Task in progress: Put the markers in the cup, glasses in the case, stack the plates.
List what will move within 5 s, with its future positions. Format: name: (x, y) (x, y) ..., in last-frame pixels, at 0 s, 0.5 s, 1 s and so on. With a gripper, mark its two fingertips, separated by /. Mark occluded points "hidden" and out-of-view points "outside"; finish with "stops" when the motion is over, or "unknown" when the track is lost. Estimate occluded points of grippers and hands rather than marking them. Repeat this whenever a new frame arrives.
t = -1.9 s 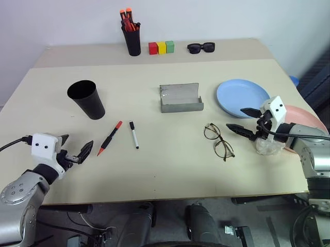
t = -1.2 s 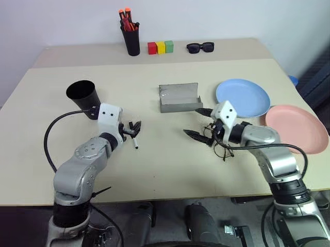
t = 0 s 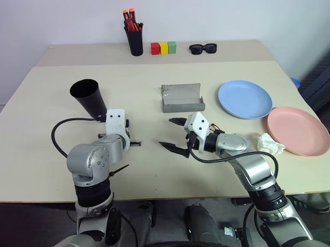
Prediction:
white marker with black cap: (127, 132) (116, 112) (89, 90) (63, 68) hidden hidden hidden (84, 105) (84, 105) hidden hidden
red and black marker: hidden hidden hidden (109, 138) (109, 138) (109, 138) (109, 138) (109, 138) (112, 131) (74, 69) (60, 50)
left gripper: (123, 130)/(127, 130) (112, 112)/(117, 112) (88, 94)/(92, 93) (64, 75)/(68, 74) (59, 81)/(79, 79) (63, 66)/(93, 67) (84, 99)/(106, 103) (97, 133)/(111, 138) (107, 133)/(113, 136) (73, 75)/(78, 74) (60, 55)/(64, 54)
right gripper: (169, 120)/(159, 143) (162, 108)/(150, 129) (155, 93)/(140, 112) (148, 78)/(130, 95) (147, 82)/(130, 100) (149, 84)/(133, 103) (170, 98)/(156, 118) (175, 120)/(167, 144) (174, 125)/(167, 149) (163, 95)/(149, 116) (158, 83)/(140, 103)

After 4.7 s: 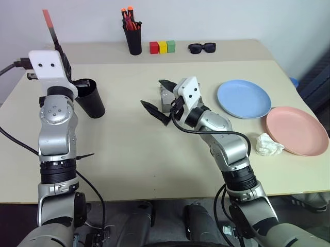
red and black marker: (55, 39) (63, 57) (65, 65) (91, 99) hidden (91, 99) stops
grey glasses case: (180, 98) (180, 98) (180, 98) (180, 98) (180, 98) (180, 98) (178, 99) (167, 105) (155, 131) stops
left gripper: (56, 46)/(60, 45) (63, 61)/(67, 60) (65, 69)/(69, 68) (57, 80)/(85, 79) (109, 81)/(130, 84) (169, 104)/(179, 112) (170, 105)/(176, 113) (161, 115)/(164, 118) (146, 138)/(149, 143) (154, 135)/(155, 145) (162, 153)/(164, 166)
right gripper: (158, 80)/(140, 100) (157, 85)/(140, 105) (157, 86)/(140, 106) (157, 86)/(139, 107) (177, 97)/(162, 118) (202, 114)/(189, 135) (208, 117)/(194, 136) (215, 114)/(198, 131) (214, 112)/(198, 129) (218, 117)/(202, 132) (230, 127)/(216, 139)

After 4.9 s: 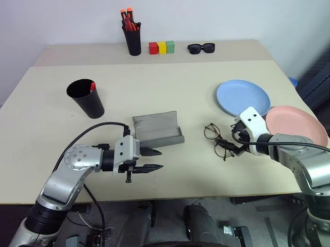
grey glasses case: (158, 131) (158, 131) (158, 131) (158, 131) (158, 131) (158, 131) (158, 131) (157, 132) (159, 133) (159, 134) (160, 139)
round-framed eyeglasses: (219, 141) (221, 139) (205, 132) (169, 125) (155, 131) (157, 137) (157, 137) (157, 138) (159, 139) (159, 140) (159, 144)
left gripper: (162, 153)/(164, 166) (160, 154)/(162, 166) (145, 148)/(148, 158) (120, 142)/(126, 151) (115, 145)/(121, 154) (123, 130)/(127, 137) (140, 99)/(142, 101) (151, 111)/(153, 113) (152, 117)/(153, 119) (147, 108)/(149, 109) (153, 120)/(154, 122)
right gripper: (231, 126)/(214, 139) (226, 130)/(220, 136) (206, 126)/(204, 128) (169, 117)/(167, 120) (154, 122)/(152, 127) (162, 122)/(158, 136) (179, 112)/(173, 136) (201, 121)/(190, 143) (201, 118)/(189, 139) (199, 121)/(188, 141) (199, 125)/(188, 145)

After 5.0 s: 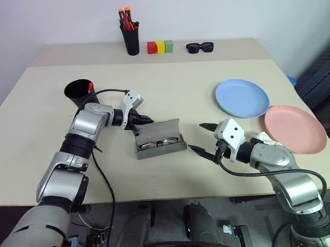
grey glasses case: (160, 139) (161, 146) stops
blue plate: (243, 98) (243, 98) (243, 98) (243, 98) (238, 92) (308, 108) (305, 133) stops
pink plate: (296, 129) (296, 129) (296, 129) (296, 129) (302, 134) (304, 137) stops
crumpled white tissue: (268, 144) (268, 144) (268, 144) (268, 144) (268, 144) (268, 144) (268, 144) (269, 143) (274, 134) (315, 122) hidden
left gripper: (153, 120)/(154, 122) (153, 138)/(154, 140) (153, 131)/(154, 133) (157, 132)/(158, 134) (160, 133)/(161, 135) (176, 134)/(177, 136) (180, 135)/(181, 137) (183, 134)/(184, 136) (185, 134)/(186, 136) (179, 132)/(180, 133) (150, 123)/(151, 125)
right gripper: (199, 125)/(188, 145) (200, 122)/(188, 143) (225, 110)/(207, 125) (235, 109)/(223, 117) (235, 105)/(233, 109) (296, 122)/(293, 126) (301, 135)/(281, 148) (283, 141)/(271, 149) (275, 136)/(268, 141) (305, 121)/(297, 127) (273, 102)/(252, 118)

